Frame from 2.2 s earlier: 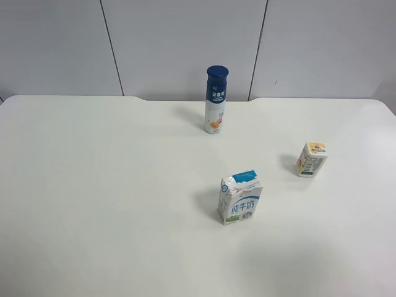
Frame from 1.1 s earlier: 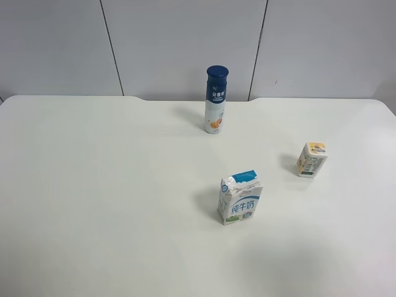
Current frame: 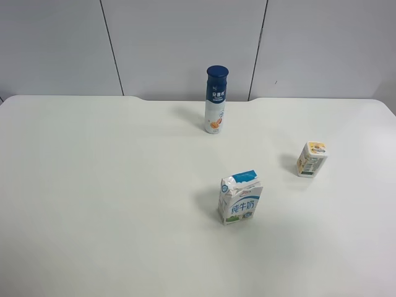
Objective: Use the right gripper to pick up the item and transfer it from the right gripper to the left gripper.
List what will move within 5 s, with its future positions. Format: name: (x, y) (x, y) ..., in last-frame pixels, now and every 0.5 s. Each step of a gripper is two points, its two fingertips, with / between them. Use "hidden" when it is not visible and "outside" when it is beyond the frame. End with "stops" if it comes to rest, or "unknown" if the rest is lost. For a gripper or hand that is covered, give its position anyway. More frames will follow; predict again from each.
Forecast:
small yellow and white container: (312, 159) (312, 159) (312, 159) (312, 159) (312, 159) (312, 159) (312, 159) (312, 158) (313, 147) (311, 126) (262, 120)
right gripper: outside (372, 109)/(395, 121) (338, 117)/(381, 127) (307, 128)/(366, 136) (295, 146)/(348, 153) (290, 153)/(341, 158) (296, 157)/(333, 161) (302, 157)/(327, 160) (304, 146)/(328, 149) (304, 124)/(329, 128) (257, 118)/(280, 122)

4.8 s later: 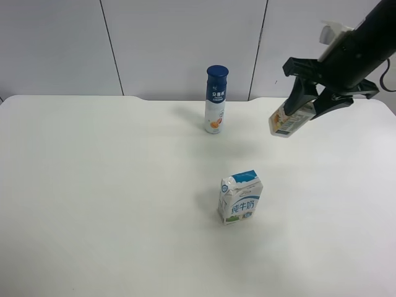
small yellow and white container: (292, 116) (231, 122) (181, 122) (144, 125) (122, 119) (120, 118) (115, 116) (103, 105) (102, 104) (106, 107) (107, 107)
left gripper: outside outside outside outside (19, 217)/(11, 152) (77, 178)/(54, 115) (114, 158)/(87, 96) (115, 154)/(91, 97) (111, 140)/(94, 105) (113, 139)/(97, 105) (115, 139)/(98, 106)
right gripper: (286, 114)/(311, 119) (227, 122)/(250, 124) (179, 123)/(204, 123) (140, 128)/(167, 127) (116, 120)/(149, 124) (115, 118)/(147, 124) (109, 114)/(142, 123) (97, 100)/(131, 115) (94, 100)/(130, 115) (92, 99)/(136, 116) (85, 102)/(158, 122)

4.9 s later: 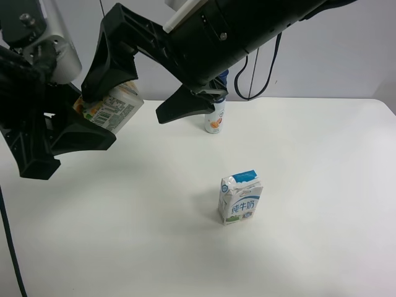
left gripper: (115, 139)/(98, 106) (115, 139)/(98, 106) (114, 141)/(97, 107) (114, 143)/(96, 109) (113, 144)/(96, 110) stops
right gripper: (86, 99)/(158, 118) (83, 119)/(160, 141) (152, 122)/(224, 143) (221, 125)/(288, 145) (298, 177)/(346, 196) (378, 277)/(395, 296) (382, 268)/(395, 292) (385, 260)/(395, 288) outside outside outside

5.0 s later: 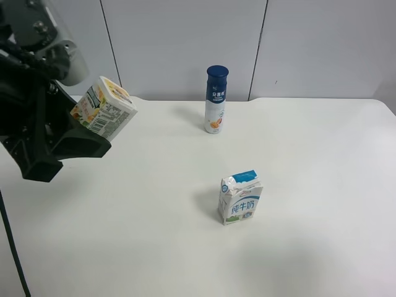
small yellow and white container: (103, 110) (90, 135) (61, 153) (68, 161) (74, 169) (77, 173) stops
left gripper: (110, 146)/(93, 113) (95, 160)/(82, 132) (72, 170)/(64, 145) (78, 174)/(69, 152) (85, 179)/(73, 159) (73, 171)/(57, 149) (39, 146)/(14, 118) outside outside outside outside

